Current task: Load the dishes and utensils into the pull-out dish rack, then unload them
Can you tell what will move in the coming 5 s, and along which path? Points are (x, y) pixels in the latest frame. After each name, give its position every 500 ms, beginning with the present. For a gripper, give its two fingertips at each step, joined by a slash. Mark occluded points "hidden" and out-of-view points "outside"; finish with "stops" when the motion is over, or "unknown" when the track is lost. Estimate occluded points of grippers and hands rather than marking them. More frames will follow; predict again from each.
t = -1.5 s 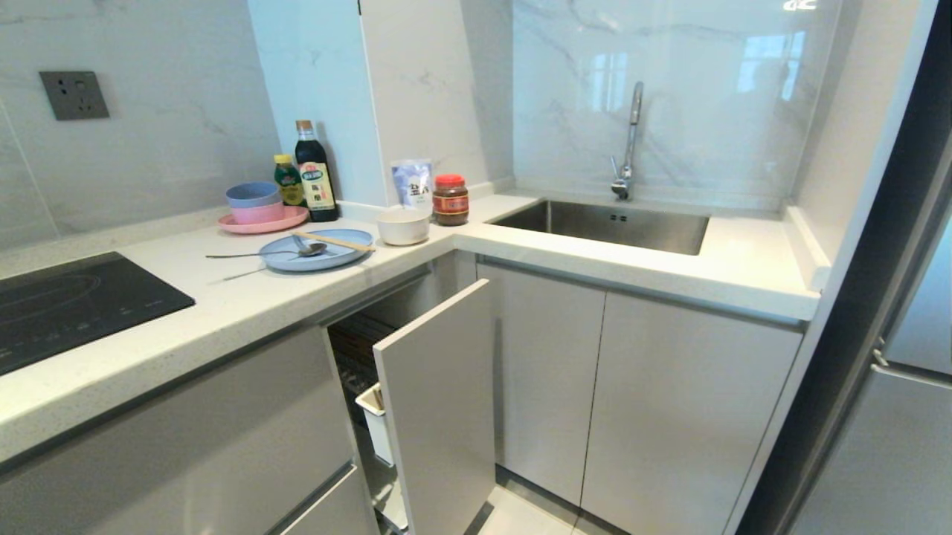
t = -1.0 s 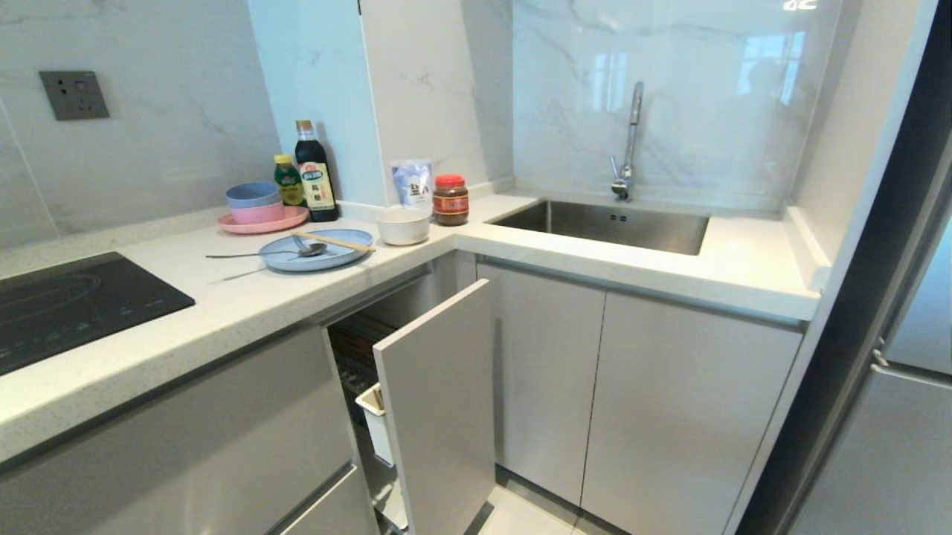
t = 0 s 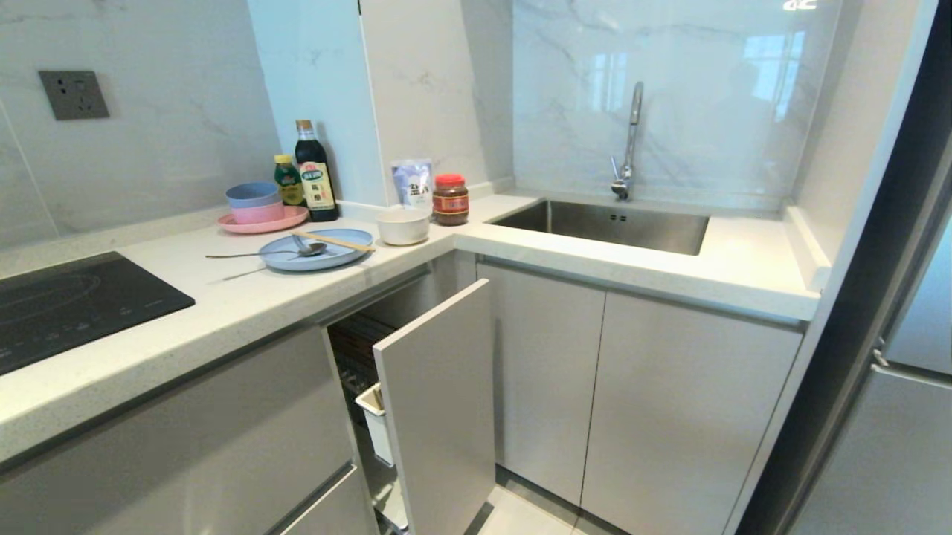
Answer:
pull-out dish rack drawer: (416, 407) (416, 407) (416, 407) (416, 407) (416, 407) (416, 407) (416, 407) (416, 407) (428, 412) (445, 419) (460, 425)
robot's left gripper: outside outside outside (100, 102)/(102, 102) (306, 227)/(307, 226) (366, 278)/(367, 278) (387, 307)/(388, 307) (398, 329)/(399, 329) (422, 339)/(423, 339) (457, 357)/(458, 357) (494, 380)/(495, 380)

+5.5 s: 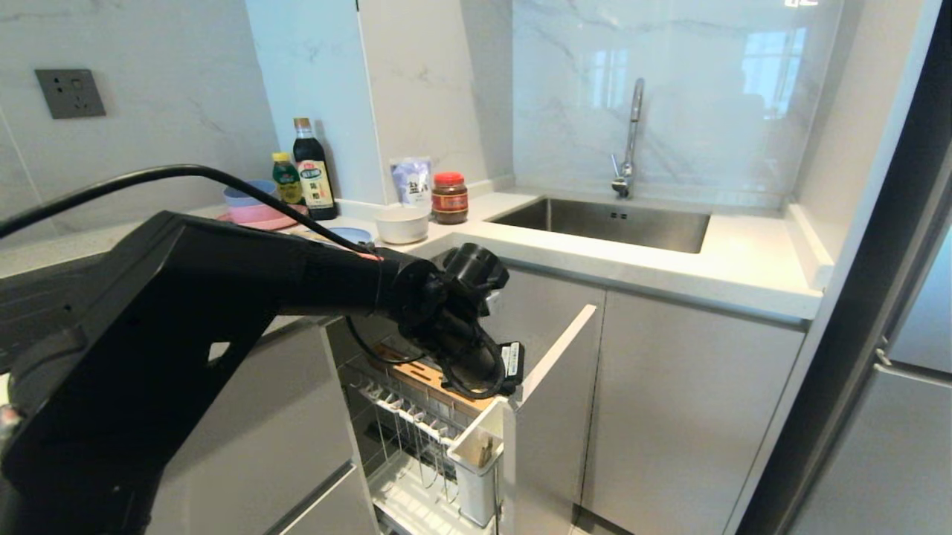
pull-out dish rack drawer: (473, 431) (473, 431) (473, 431) (473, 431) (473, 431) (473, 431) (473, 431) (473, 431) (473, 428) (470, 415) (467, 400)
wooden chopstick: (335, 239) hidden hidden (335, 239) (335, 239) (335, 239) (335, 239) (335, 239) (332, 235) (311, 211) (283, 184)
wooden chopstick: (332, 241) hidden hidden (332, 241) (332, 241) (332, 241) (332, 241) (332, 241) (329, 236) (308, 214) (279, 187)
robot's left gripper: (511, 395)/(512, 395) (512, 395)/(513, 395) (466, 324)/(467, 324) (298, 197)/(300, 197) outside outside outside stops

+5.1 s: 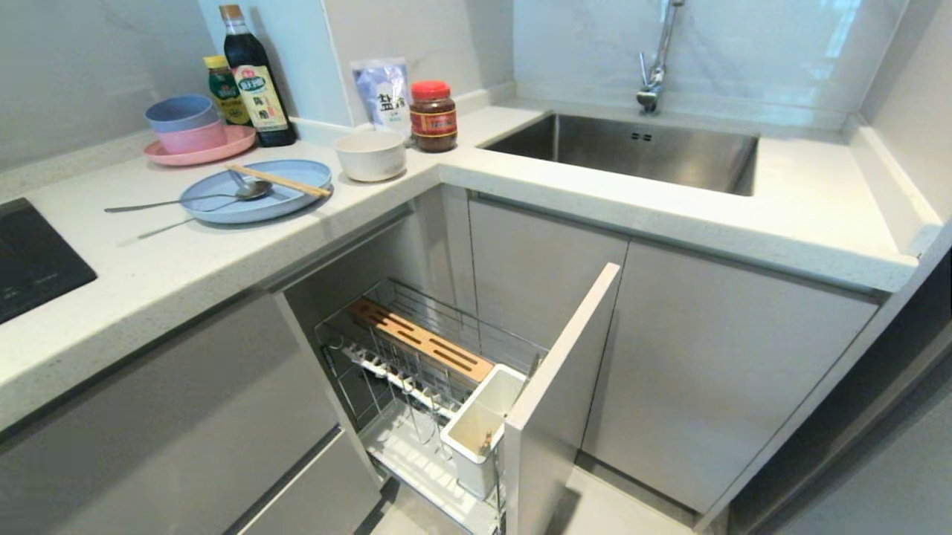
pull-out dish rack drawer: (467, 398) (464, 386) (462, 374) (461, 365) stops
wooden chopstick: (280, 180) (242, 146) (188, 110) (133, 77) (107, 62) stops
wooden chopstick: (275, 183) (236, 149) (181, 113) (125, 80) (98, 65) stops
robot's left gripper: outside outside outside outside outside outside outside outside outside (14, 0)/outside (26, 62)/(84, 6)

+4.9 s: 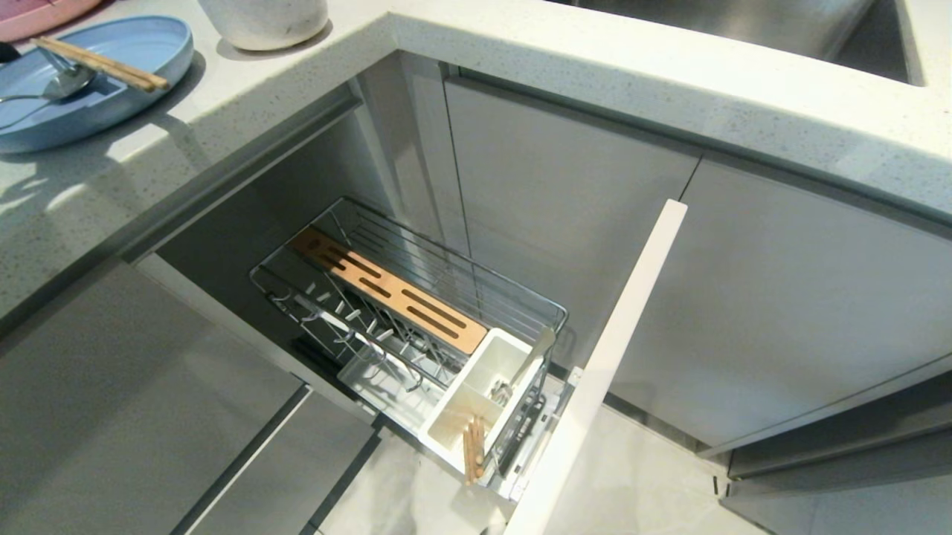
wooden chopstick: (107, 62) (107, 62) (107, 62) (107, 62) (107, 62) hidden hidden hidden hidden hidden (72, 31)
wooden chopstick: (98, 65) (98, 65) (98, 65) (98, 65) (98, 65) hidden hidden hidden hidden hidden (75, 41)
robot's left gripper: (19, 46)/outside (44, 88)/(124, 23) (62, 102)/(153, 35) (68, 109)/(163, 39) (89, 99)/(150, 56) (115, 80)/(121, 76) (101, 76)/(106, 72) outside outside outside (115, 88)/(113, 79)

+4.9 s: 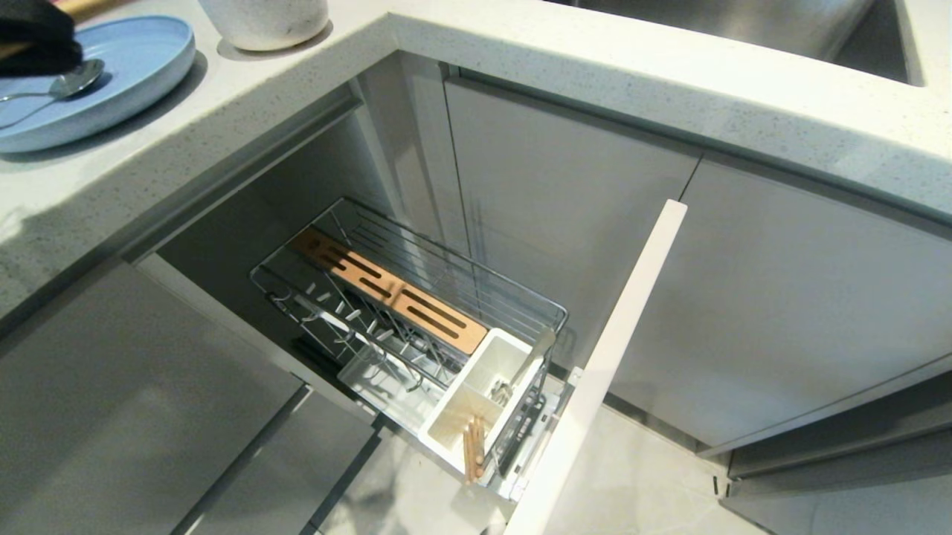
wooden chopstick: (59, 6) (156, 193) (219, 326) (254, 407) (320, 432) (363, 447) (385, 451) (412, 439) (426, 434) (430, 434) hidden
wooden chopstick: (62, 15) (159, 212) (222, 346) (257, 425) (322, 445) (366, 457) (387, 460) (415, 443) (429, 438) (434, 437) (443, 440)
robot's left gripper: (89, 55)/(86, 45) (236, 257)/(239, 255) (262, 361)/(267, 363) (283, 436)/(287, 439) (343, 456)/(348, 460) (372, 470)/(376, 474) (385, 471)/(389, 475) (421, 450)/(425, 453) (438, 452)/(441, 454) stops

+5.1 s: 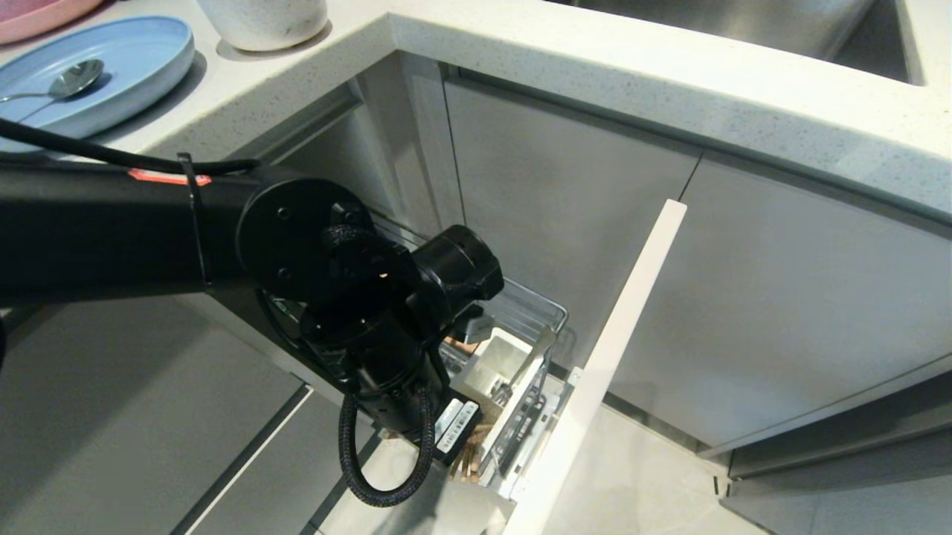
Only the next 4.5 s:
robot's left gripper: (433, 443)/(451, 456) (413, 426)/(467, 464) (387, 397)/(460, 443) (344, 345)/(400, 373) (292, 235)/(294, 235) (172, 115)/(173, 114) outside outside outside outside

